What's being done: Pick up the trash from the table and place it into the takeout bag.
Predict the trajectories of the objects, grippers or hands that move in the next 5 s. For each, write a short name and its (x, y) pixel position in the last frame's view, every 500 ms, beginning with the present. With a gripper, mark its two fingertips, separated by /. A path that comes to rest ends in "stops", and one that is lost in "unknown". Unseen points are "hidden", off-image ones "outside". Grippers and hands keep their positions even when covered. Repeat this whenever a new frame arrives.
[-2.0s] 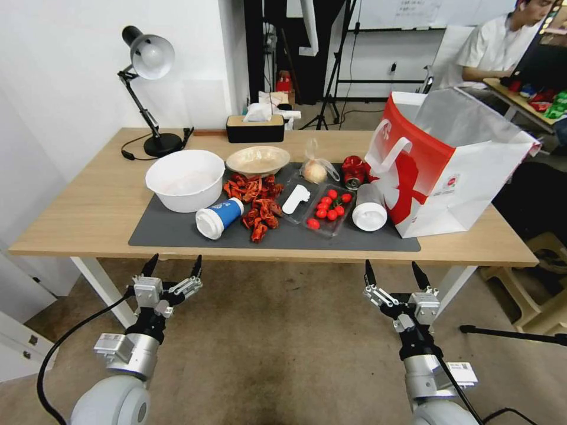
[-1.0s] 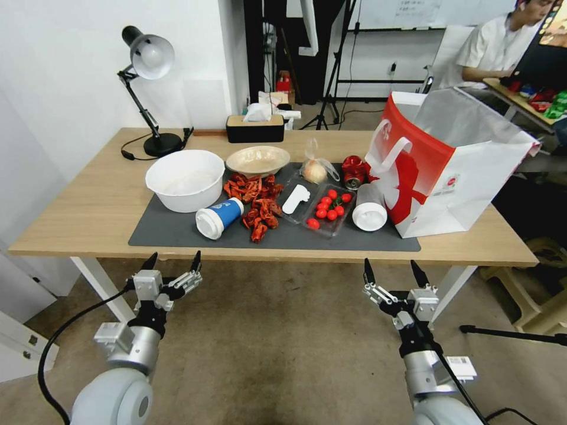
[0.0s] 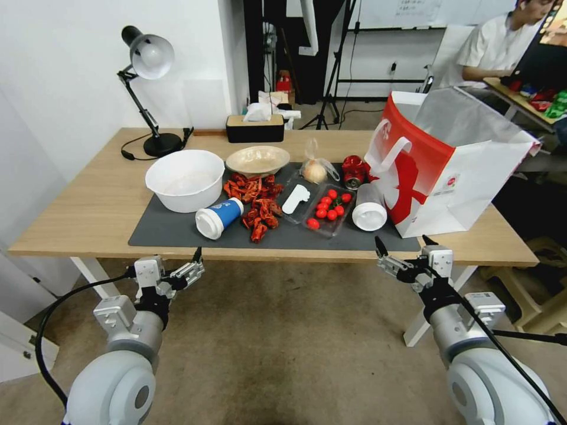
clear plastic cup with white lid: (369, 207) (369, 207) (369, 207) (369, 207) (370, 207) (370, 206) (370, 205) (370, 205) (371, 204) (371, 203) (369, 190)
robot's right gripper: (424, 234)/(378, 236) (423, 238)/(377, 239) (421, 238)/(376, 238) (406, 213)/(365, 215) (411, 197)/(370, 198) (398, 198)/(359, 198) (399, 203)/(360, 200) (395, 208)/(358, 204) (395, 213)/(358, 208) (388, 213)/(360, 209) (387, 200)/(359, 198)

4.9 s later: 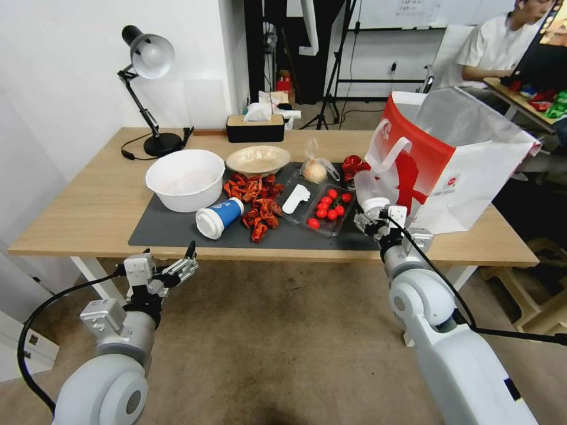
clear plastic cup with white lid: (370, 194) (364, 175) (358, 165) (386, 130) (444, 95) hidden hidden hidden hidden hidden hidden
robot's left gripper: (150, 250)/(194, 242) (146, 249)/(190, 241) (141, 248)/(186, 240) (138, 249)/(183, 241) (139, 249)/(184, 240) (138, 249)/(184, 241) (137, 248)/(182, 239) (138, 248)/(183, 240) (143, 250)/(187, 242) (149, 242)/(194, 240) (151, 248)/(195, 249)
robot's right gripper: (386, 206)/(359, 204) (381, 185)/(352, 187) (380, 169)/(351, 172) (399, 145)/(367, 146) (476, 103)/(443, 96) (482, 113)/(435, 105) (475, 109)/(427, 103) (434, 125)/(388, 128) (408, 181)/(365, 188) (411, 232)/(370, 237) (406, 250)/(366, 253)

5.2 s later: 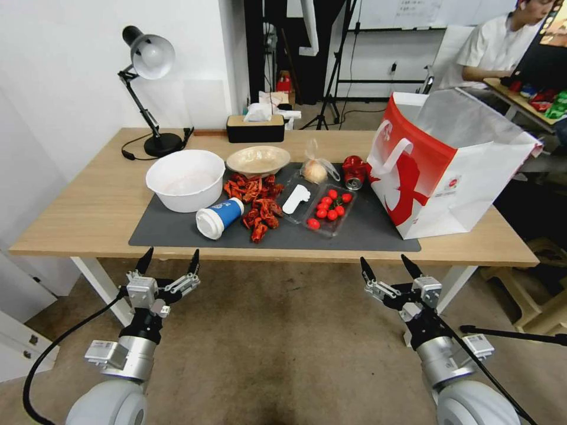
robot's right gripper: (403, 255)/(363, 257) (401, 254)/(362, 257) (401, 252)/(361, 255) (397, 243)/(358, 247) (374, 211)/(336, 219) (353, 188)/(317, 194) (349, 176)/(314, 178) (355, 162)/(321, 162) (364, 164)/(330, 162) (374, 167)/(340, 163) (378, 170)/(345, 165)

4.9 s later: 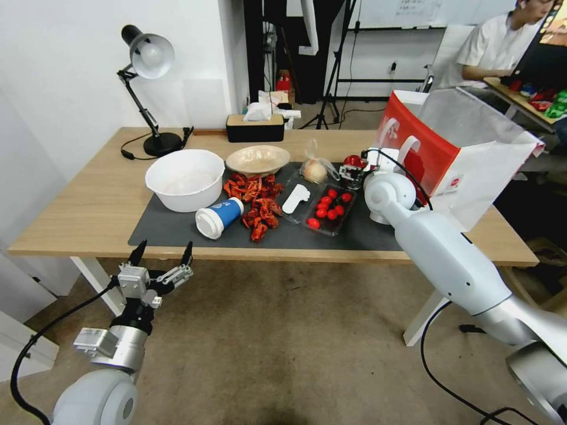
robot's right gripper: (378, 170)/(345, 165) (377, 173)/(345, 168) (376, 174)/(344, 169) (372, 175)/(341, 169) (371, 177)/(340, 171) (371, 176)/(340, 170) (371, 178)/(340, 172) (372, 180)/(342, 174) (372, 182)/(341, 176) (368, 183)/(344, 178) (363, 182)/(347, 179)

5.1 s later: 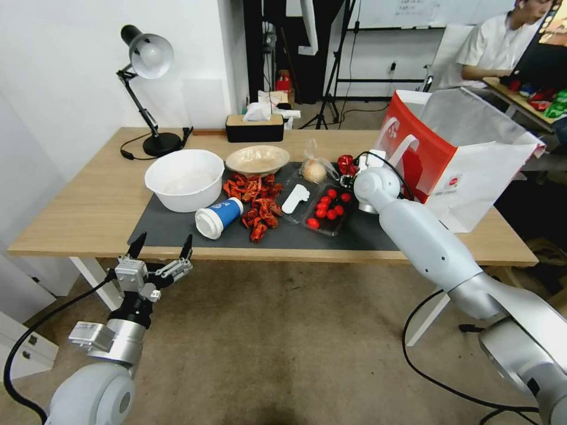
crushed red can: (350, 172) (345, 171) (340, 169) (335, 168) (343, 158) (452, 68) (452, 131) hidden hidden hidden hidden
robot's right gripper: (363, 182)/(347, 179) (361, 180)/(344, 178) (357, 171)/(338, 169) (350, 183)/(331, 182) (361, 172)/(340, 175) (463, 92)/(436, 89) (496, 103)/(451, 94) (473, 92)/(424, 85) (443, 116)/(394, 117) (447, 167)/(396, 167) (461, 222)/(407, 216)

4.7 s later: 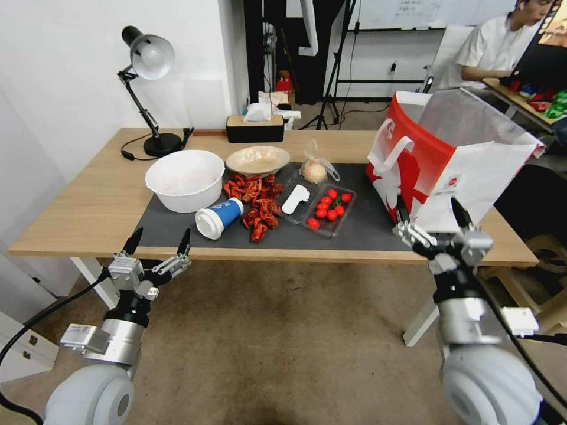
robot's left gripper: (143, 228)/(188, 230) (149, 231)/(194, 233) (152, 233)/(195, 235) (151, 232)/(195, 235) (151, 234)/(195, 237) (150, 238)/(194, 240) (152, 239)/(195, 242) (150, 240)/(194, 243) (146, 240)/(190, 242) stops
robot's right gripper: (452, 191)/(400, 189) (453, 241)/(401, 233) (440, 257)/(391, 248) (433, 257)/(385, 250) (430, 256)/(382, 250) (427, 255)/(379, 250) (413, 225)/(370, 223) (365, 186)/(326, 192) (343, 166)/(305, 171) (344, 159)/(308, 162) (342, 159)/(308, 161)

